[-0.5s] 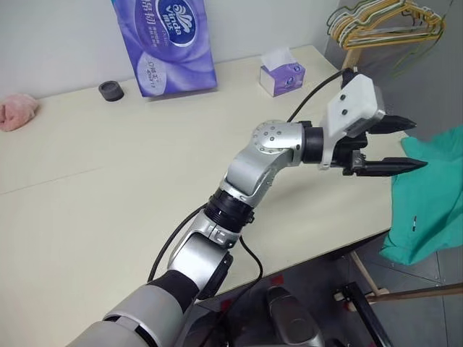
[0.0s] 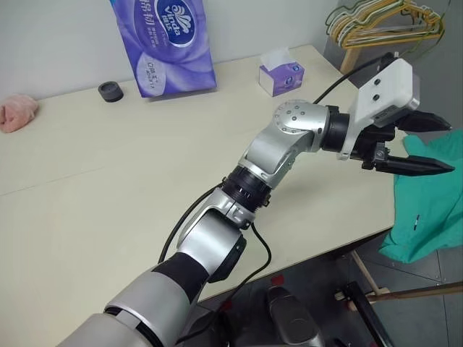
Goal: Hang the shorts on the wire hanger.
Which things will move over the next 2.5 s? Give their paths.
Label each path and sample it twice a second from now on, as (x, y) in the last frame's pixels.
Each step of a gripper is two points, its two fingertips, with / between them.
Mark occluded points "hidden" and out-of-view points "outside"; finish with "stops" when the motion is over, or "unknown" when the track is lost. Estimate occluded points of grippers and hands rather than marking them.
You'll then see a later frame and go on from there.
left gripper: (452, 127)/(455, 169) (446, 110)/(453, 149) (441, 99)/(450, 137) (433, 97)/(441, 134) (277, 119)/(294, 137) (156, 175)/(187, 175)
right gripper: outside outside outside outside (341, 123)/(378, 111) (294, 163)/(324, 155)

